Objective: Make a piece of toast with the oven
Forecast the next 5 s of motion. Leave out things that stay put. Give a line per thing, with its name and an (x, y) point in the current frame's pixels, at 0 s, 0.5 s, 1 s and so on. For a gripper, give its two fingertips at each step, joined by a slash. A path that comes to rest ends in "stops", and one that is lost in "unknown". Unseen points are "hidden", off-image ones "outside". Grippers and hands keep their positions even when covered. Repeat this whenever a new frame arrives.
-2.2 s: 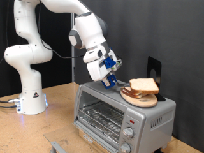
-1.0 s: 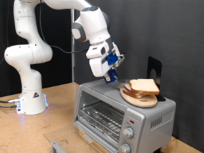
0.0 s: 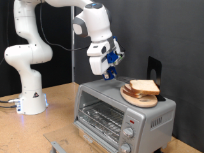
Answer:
slice of white bread: (145, 87) (145, 87) (145, 87) (145, 87) (145, 87) (145, 87) (145, 88) (147, 89) (153, 89) (152, 89) (149, 89)
slotted metal spatula with black handle: (116, 75) (116, 75) (115, 76) (114, 77) (115, 78) (116, 80) (118, 81) (120, 83) (124, 83) (123, 83) (117, 80)
gripper: (108, 77)/(113, 71) (108, 77)/(113, 72) (108, 78)/(113, 72) (107, 79)/(112, 73) (107, 80)/(113, 75) (109, 82)/(114, 76) (110, 83)/(116, 77) (112, 84)/(118, 78) (117, 86)/(123, 81) (116, 87)/(122, 82) (111, 85)/(115, 79)

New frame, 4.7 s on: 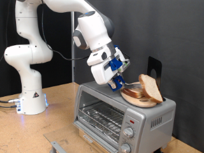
slice of white bread: (151, 89) (147, 89) stops
slotted metal spatula with black handle: (122, 83) (114, 79) (106, 74) (98, 71) (89, 75) (84, 77) (81, 74) (83, 78) (92, 84) (100, 89) (109, 90)
gripper: (116, 87)/(121, 81) (108, 82)/(111, 77) (100, 77)/(104, 72) (94, 73)/(98, 67) (83, 78)/(87, 73) (79, 80)/(82, 75) (75, 76)/(79, 71) (76, 80)/(81, 75) (83, 88)/(89, 82) (94, 92)/(99, 86) (103, 92)/(108, 86)

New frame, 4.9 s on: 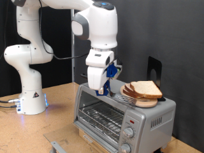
slice of white bread: (146, 89) (146, 89) (146, 89) (146, 89) (146, 89) (146, 88) (146, 87) (145, 88) (143, 87) stops
slotted metal spatula with black handle: (108, 90) (112, 90) (111, 90) (109, 91) (111, 87) (113, 82) (111, 80) (111, 80) (113, 80) (118, 81) (123, 84)
gripper: (102, 92)/(106, 86) (106, 92)/(110, 86) (105, 92)/(109, 86) (102, 93)/(107, 87) (105, 90)/(110, 84) (106, 84)/(110, 78) (105, 81)/(109, 75) (104, 82)/(108, 76) (107, 82)/(111, 76) (112, 83)/(116, 77) (118, 87)/(122, 81)

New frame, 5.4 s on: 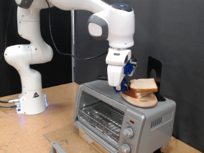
slice of white bread: (143, 85) (136, 81) (127, 76) (122, 80) (120, 85) (119, 88) (119, 88) (106, 112) (85, 152) stops
slotted metal spatula with black handle: (124, 85) (117, 81) (108, 77) (103, 80) (100, 84) (99, 87) (100, 87) (100, 84) (99, 81) (95, 82) (86, 83)
gripper: (119, 88)/(122, 82) (111, 83)/(114, 76) (101, 80)/(105, 74) (96, 83)/(100, 77) (93, 87)/(98, 81) (92, 90)/(96, 83) (93, 90)/(98, 84) (94, 86)/(97, 80) (93, 84)/(97, 78) (93, 85)/(97, 79) (76, 87)/(81, 80)

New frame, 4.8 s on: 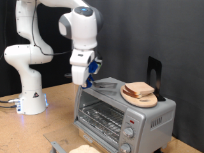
slice of white bread: (85, 152) (85, 152) (85, 152) (85, 152) (85, 152) (85, 152) (88, 152) (92, 152) (94, 152) stops
slotted metal spatula with black handle: (91, 82) (79, 84) (67, 91) (57, 110) (53, 126) (56, 133) (60, 135) (63, 136) (65, 133) (64, 123) (55, 120)
gripper: (84, 85)/(88, 79) (73, 87)/(78, 81) (57, 91)/(65, 85) (45, 109)/(55, 104) (45, 126)/(55, 120) (46, 132)/(56, 125) (50, 133)/(60, 126) (54, 135)/(64, 128) (57, 136)/(64, 128) (57, 126)/(63, 118) (46, 121)/(53, 114)

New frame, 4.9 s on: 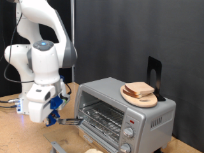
slotted metal spatula with black handle: (56, 119) (51, 125) (45, 131) (42, 136) hidden hidden hidden hidden hidden hidden hidden
gripper: (48, 122)/(55, 115) (48, 123)/(50, 115) (42, 132)/(40, 126) (39, 141)/(37, 135) outside/(41, 151) outside outside outside outside outside outside

